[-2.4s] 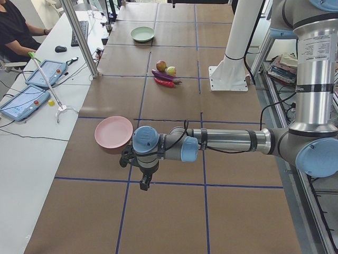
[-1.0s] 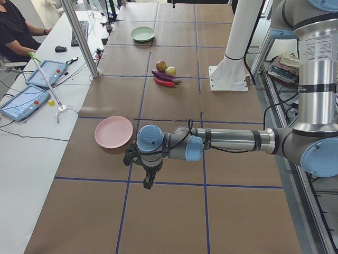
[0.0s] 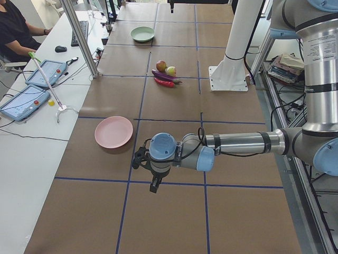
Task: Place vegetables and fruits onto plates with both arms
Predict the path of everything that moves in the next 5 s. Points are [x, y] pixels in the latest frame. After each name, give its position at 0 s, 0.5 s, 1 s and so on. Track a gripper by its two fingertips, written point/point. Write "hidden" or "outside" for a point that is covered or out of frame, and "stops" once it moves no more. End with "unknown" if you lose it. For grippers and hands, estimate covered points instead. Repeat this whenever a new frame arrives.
yellow-green peach: [171, 71] [171, 71] [171, 71] [171, 71] [171, 71] [171, 71] [171, 71] [166, 61] [156, 37] [151, 29] [148, 28]
robot's left gripper: [155, 188]/[162, 170] [158, 188]/[165, 170] [158, 188]/[164, 169] [158, 187]/[163, 168] [157, 184]/[162, 165] [156, 183]/[161, 165] [157, 184]/[162, 165] [155, 181]/[160, 163] [142, 154]/[147, 138] [143, 113]/[146, 100] [153, 88]/[156, 77]
robot's right gripper: [173, 15]/[172, 12] [167, 32]/[169, 29] [169, 51]/[173, 48] [168, 66]/[173, 62] [170, 72]/[175, 67] [169, 73]/[174, 68] [169, 75]/[174, 69] [167, 63]/[171, 59] [155, 37]/[157, 33] [146, 26]/[147, 20] [143, 25]/[143, 19]

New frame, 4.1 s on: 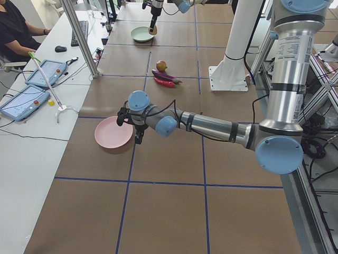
yellow-green peach: [153, 30] [150, 29] [147, 28] [145, 27] [146, 28] stops
red chili pepper: [164, 83] [164, 83] [164, 83] [164, 83] [164, 83] [161, 84] [138, 91] [119, 108] [110, 131] [111, 138] [111, 138]
robot's left gripper: [140, 142]/[145, 127] [145, 104]/[148, 92] [156, 86]/[159, 76] [163, 87]/[166, 78] [166, 88]/[168, 82] [166, 86]/[167, 83] [146, 87]/[146, 84] [119, 114]/[120, 111] [114, 136]/[114, 133] [112, 140]/[115, 129] [112, 133]/[114, 122]
robot's right gripper: [152, 33]/[154, 29] [144, 24]/[145, 19] [143, 26]/[144, 20] [145, 28]/[146, 21] [145, 28]/[145, 21] [144, 27]/[145, 22] [149, 36]/[152, 32] [159, 52]/[163, 48] [163, 59]/[167, 55] [161, 65]/[165, 60] [161, 68]/[165, 63]

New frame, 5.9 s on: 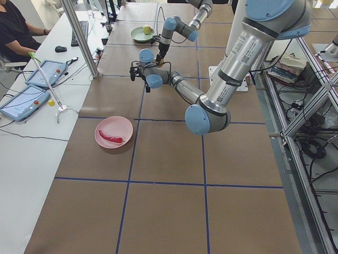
red pomegranate: [160, 63] [148, 46] [142, 36] [140, 31] [137, 29] [135, 30] stops
purple eggplant: hidden [166, 77] [166, 77] [166, 77] [163, 76] [159, 76] [137, 92] [112, 111] [108, 119] [106, 126] [106, 129]
robot's left gripper: [149, 91]/[149, 80] [164, 85]/[166, 75] [169, 84]/[171, 75] [171, 84]/[173, 75] [172, 83]/[174, 76] [167, 81]/[168, 78] [146, 90]/[147, 87] [121, 116]/[121, 112] [116, 129]/[117, 123] [113, 138]/[117, 126] [100, 164]/[111, 150]
robot's right gripper: [157, 65]/[161, 62] [147, 49]/[150, 45] [140, 38]/[142, 33] [140, 34]/[141, 28] [140, 34]/[142, 26] [139, 33]/[141, 26] [142, 33]/[145, 27] [148, 31]/[151, 27] [150, 30]/[153, 26] [153, 24]/[155, 19] [158, 13]/[159, 8]

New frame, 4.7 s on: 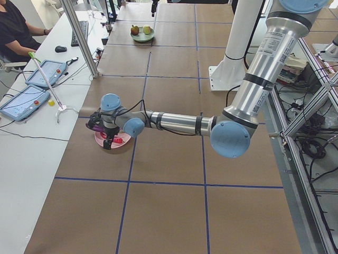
robot's left gripper: [109, 149]/[115, 136] [98, 175]/[110, 159] [112, 188]/[121, 169] [123, 189]/[129, 169] [126, 182]/[133, 163] [129, 182]/[137, 164] [134, 185]/[141, 166] [137, 184]/[143, 165] [137, 181]/[144, 163] [140, 184]/[147, 165] [141, 184]/[148, 165]
robot's right gripper: [154, 18]/[156, 14] [162, 10]/[163, 6] [169, 7]/[169, 3] [174, 8]/[174, 4] [179, 5]/[178, 1] stops

